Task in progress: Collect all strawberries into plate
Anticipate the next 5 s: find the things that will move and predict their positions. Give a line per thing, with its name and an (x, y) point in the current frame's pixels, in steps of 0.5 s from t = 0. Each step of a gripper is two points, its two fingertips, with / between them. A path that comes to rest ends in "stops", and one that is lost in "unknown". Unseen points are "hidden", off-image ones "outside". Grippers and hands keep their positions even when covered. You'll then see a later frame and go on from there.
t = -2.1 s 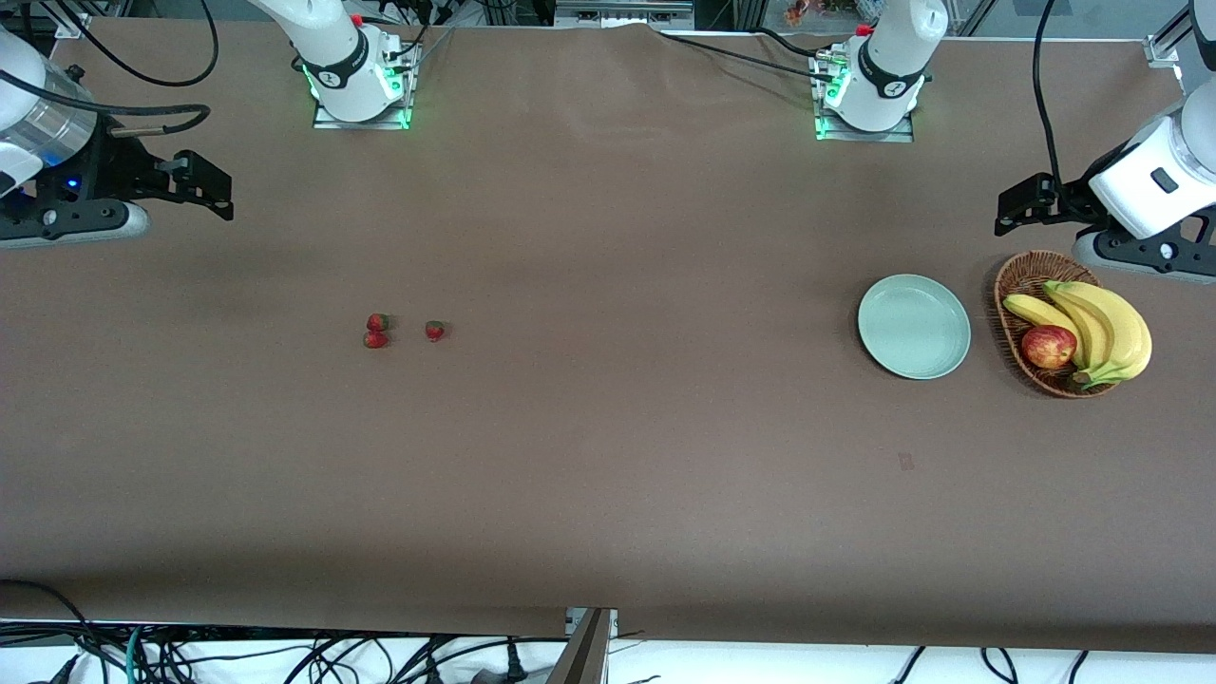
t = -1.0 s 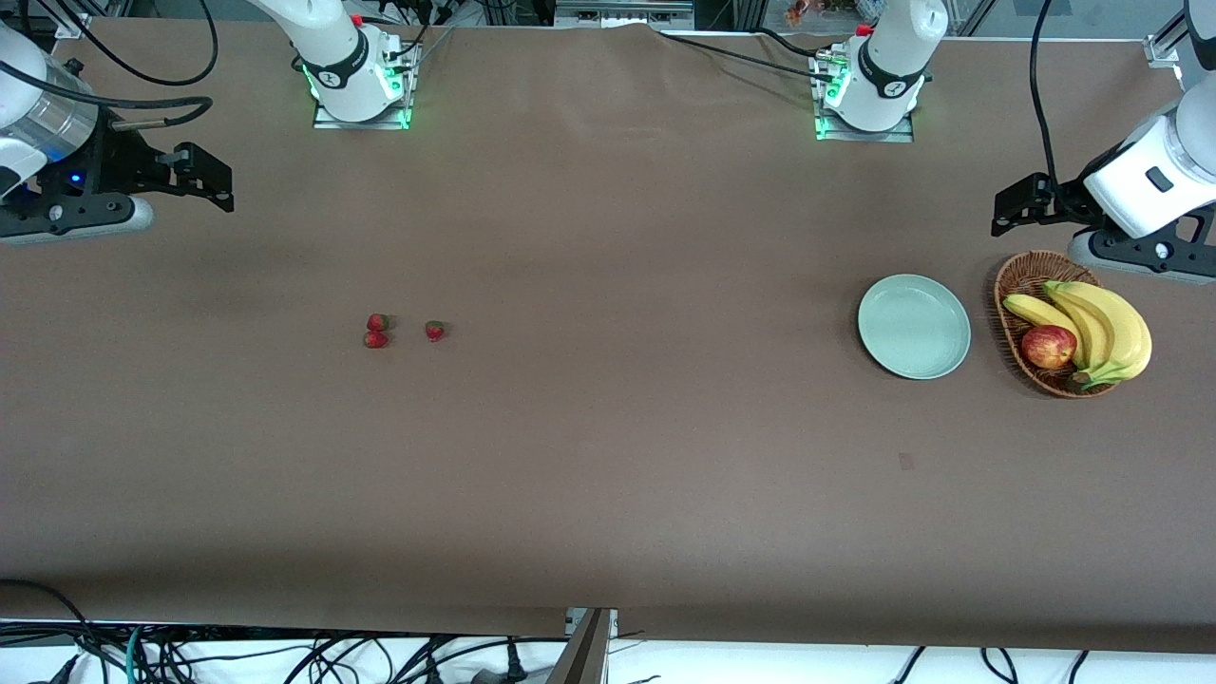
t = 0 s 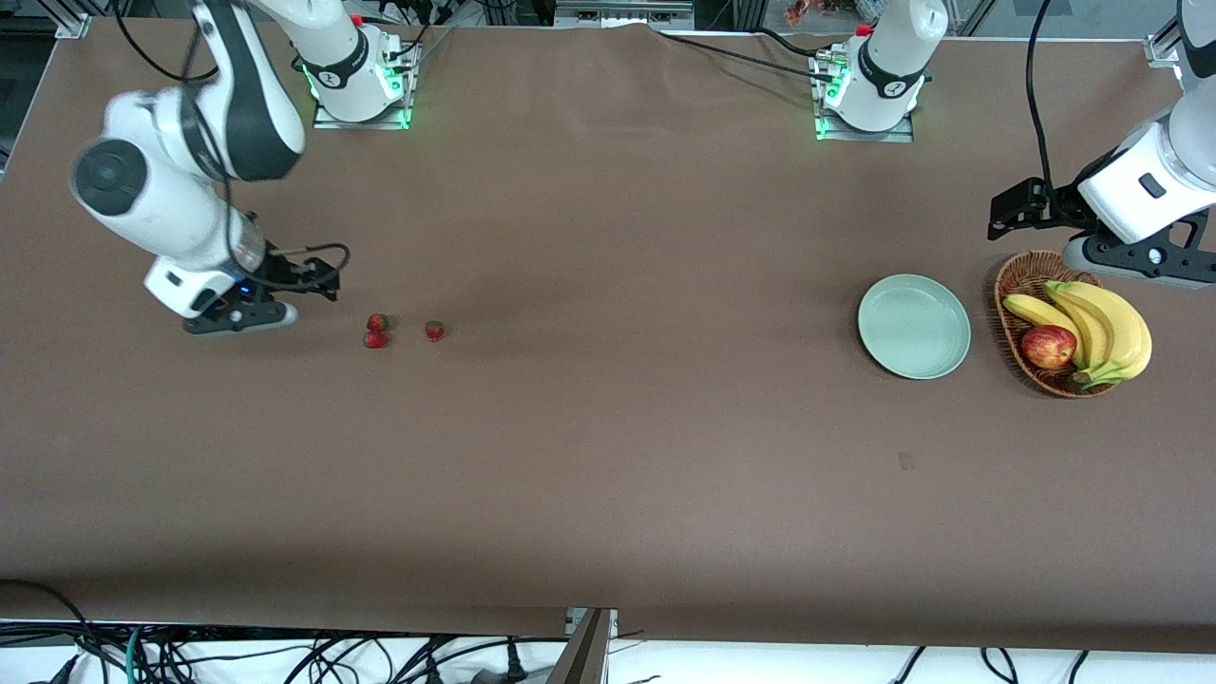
small red strawberry: (374, 340) (374, 340) hidden hidden hidden hidden hidden (720, 332) (714, 363) (709, 377) (707, 376)
robot's left gripper: (992, 233)/(1066, 246) (991, 234)/(1065, 247) (991, 235)/(1065, 248) (993, 237)/(1066, 250) (993, 239)/(1067, 251) (994, 240)/(1068, 252) (994, 241)/(1068, 253) (995, 242)/(1069, 254) (968, 251)/(1038, 264) (902, 266)/(968, 276) (760, 319)/(817, 323)
robot's right gripper: (272, 304)/(329, 296) (342, 344)/(391, 338) (354, 350)/(394, 345) (368, 346)/(386, 344) (369, 353)/(388, 351) (496, 346)/(515, 347) (676, 339)/(693, 344) (716, 320)/(736, 326) (661, 340)/(707, 352) (525, 373)/(580, 376) (395, 376)/(451, 371)

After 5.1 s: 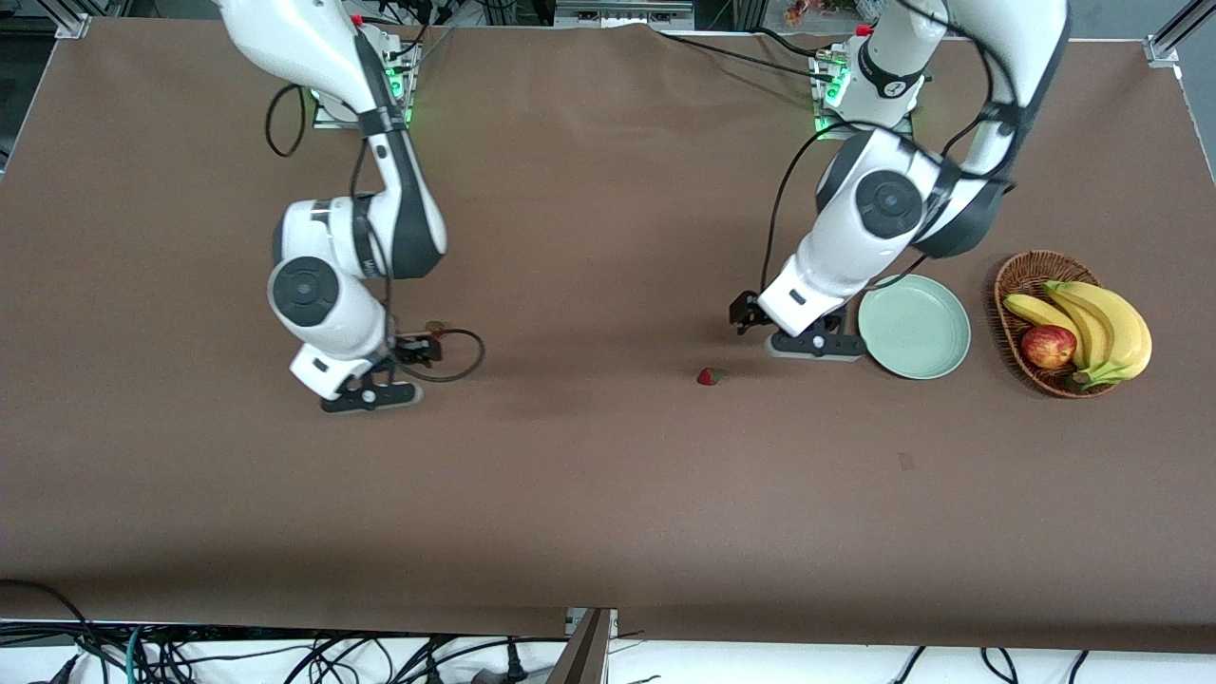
small red strawberry: (707, 376) (703, 376) hidden hidden hidden hidden hidden hidden hidden (944, 317) hidden
small red strawberry: hidden hidden (378, 323) hidden hidden hidden hidden hidden hidden (751, 296) (767, 282)
robot's left gripper: (741, 329)/(796, 333) (702, 367)/(753, 363) (691, 379)/(740, 375) (690, 377)/(726, 373) (698, 377)/(716, 375) (729, 373)/(748, 371) (889, 338)/(910, 340) (952, 320)/(971, 322) (931, 316)/(949, 318) (925, 318)/(972, 325) (866, 314)/(919, 316)
robot's right gripper: (370, 370)/(425, 363) (341, 335)/(389, 331) (353, 323)/(392, 321) (360, 328)/(392, 325) (372, 333)/(386, 331) (385, 339)/(400, 336) (478, 342)/(494, 344) (644, 352)/(657, 358) (695, 323)/(717, 332) (625, 353)/(671, 368) (467, 374)/(522, 376)

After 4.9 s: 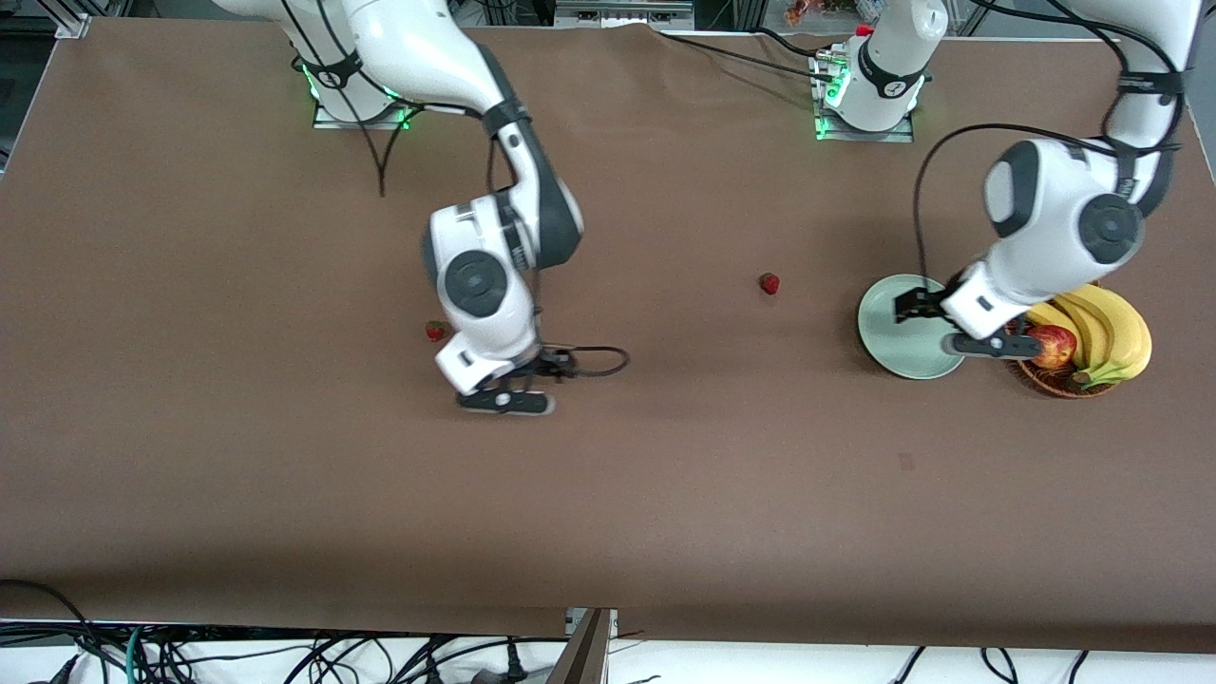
small red strawberry: (769, 283) (764, 281) hidden hidden hidden hidden (899, 309) (919, 320) (908, 331) (902, 333) (897, 336)
small red strawberry: (435, 331) hidden hidden hidden hidden hidden (603, 351) (689, 331) (716, 341) (708, 348) (700, 355)
robot's left gripper: (901, 318)/(953, 322) (792, 291)/(843, 287) (760, 291)/(807, 284) (742, 283)/(787, 275) (750, 281)/(771, 277) (769, 288)/(785, 284) (895, 302)/(912, 301) (906, 314)/(923, 313) (902, 318)/(931, 318) (889, 322)/(942, 319) (761, 323)/(811, 314)
robot's right gripper: (507, 374)/(561, 378) (412, 354)/(463, 353) (402, 335)/(445, 334) (415, 334)/(447, 333) (429, 337)/(445, 337) (488, 344)/(505, 345) (599, 351)/(616, 355) (688, 331)/(702, 334) (690, 326)/(726, 335) (602, 333)/(650, 345) (472, 324)/(531, 336)

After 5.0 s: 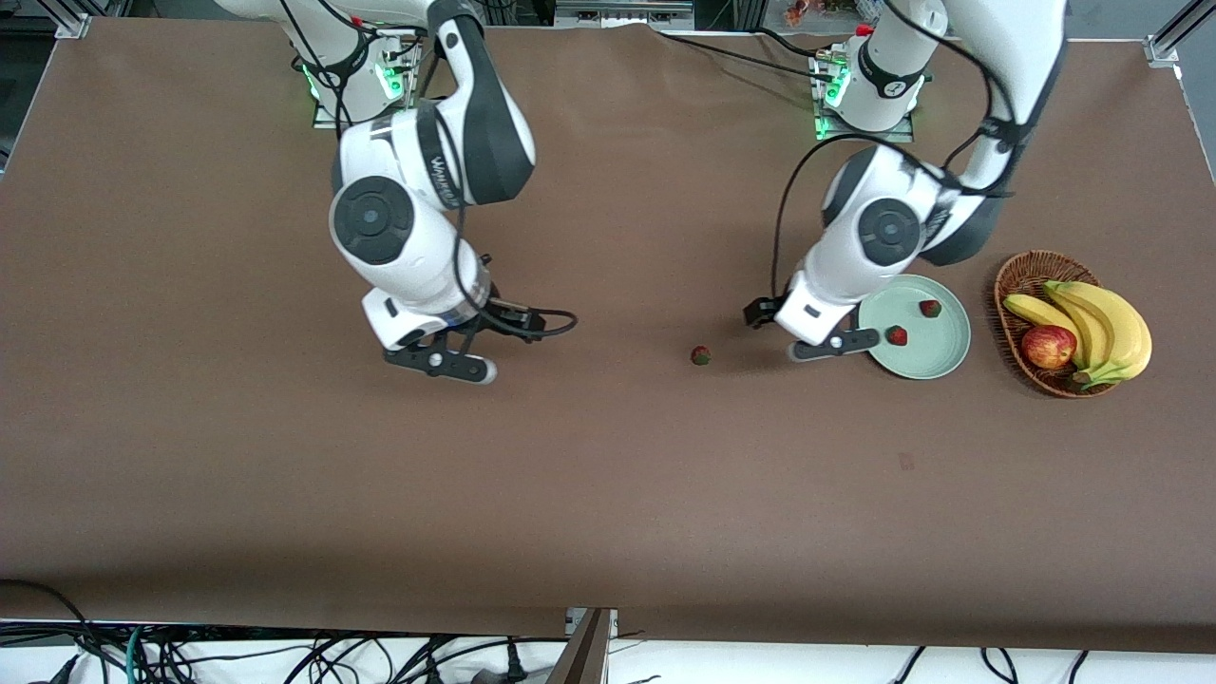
small red strawberry: (699, 355) hidden hidden hidden hidden hidden hidden hidden (927, 330) stops
robot's left gripper: (753, 323)/(803, 315) (689, 350)/(737, 335) (679, 364)/(724, 348) (678, 359)/(712, 347) (687, 357)/(702, 352) (734, 349)/(750, 344) (867, 338)/(885, 337) (938, 327)/(954, 328) (920, 323)/(946, 326) (951, 323)/(1006, 330) (1008, 280)/(1076, 292)
robot's right gripper: (466, 323)/(525, 336) (391, 308)/(454, 321) (252, 243)/(320, 249) (186, 211)/(259, 215) (177, 218)/(252, 218) (155, 217)/(233, 218) (163, 216)/(240, 217) stops

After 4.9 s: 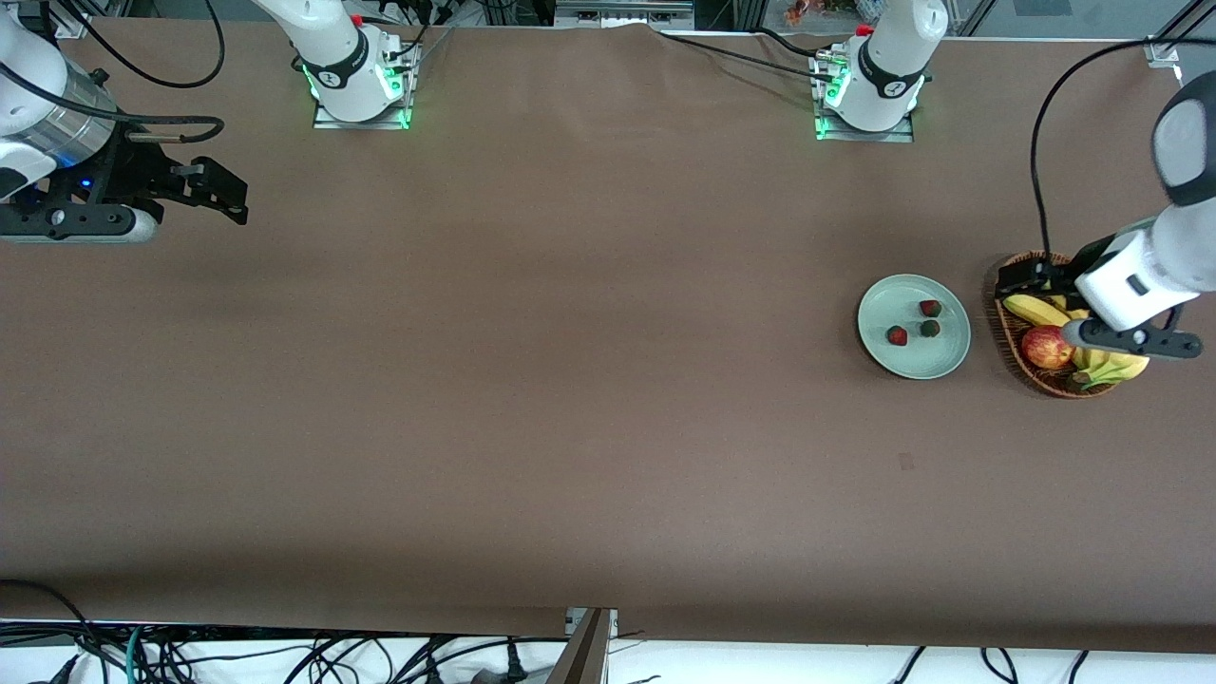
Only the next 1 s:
robot's left gripper: (999, 291)/(1064, 301) (1009, 249)/(1083, 266) (1005, 240)/(1080, 252)

